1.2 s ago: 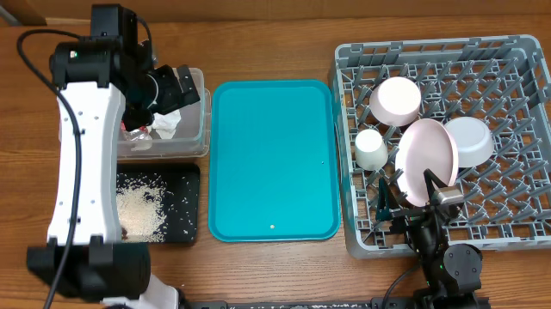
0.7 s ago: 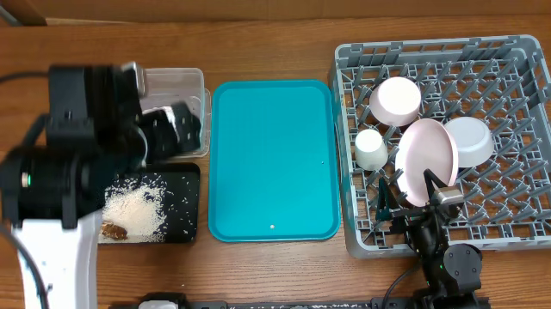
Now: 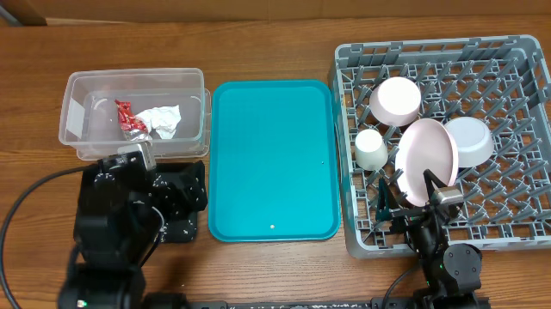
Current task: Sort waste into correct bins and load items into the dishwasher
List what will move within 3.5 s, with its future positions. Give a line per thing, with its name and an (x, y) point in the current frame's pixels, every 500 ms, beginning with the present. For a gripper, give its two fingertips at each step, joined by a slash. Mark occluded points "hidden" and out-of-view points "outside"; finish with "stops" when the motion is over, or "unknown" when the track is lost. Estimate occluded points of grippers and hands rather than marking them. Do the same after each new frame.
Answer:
robot's left gripper: (154, 170)/(199, 161) (159, 167)/(201, 166) (161, 182)/(202, 180) stops

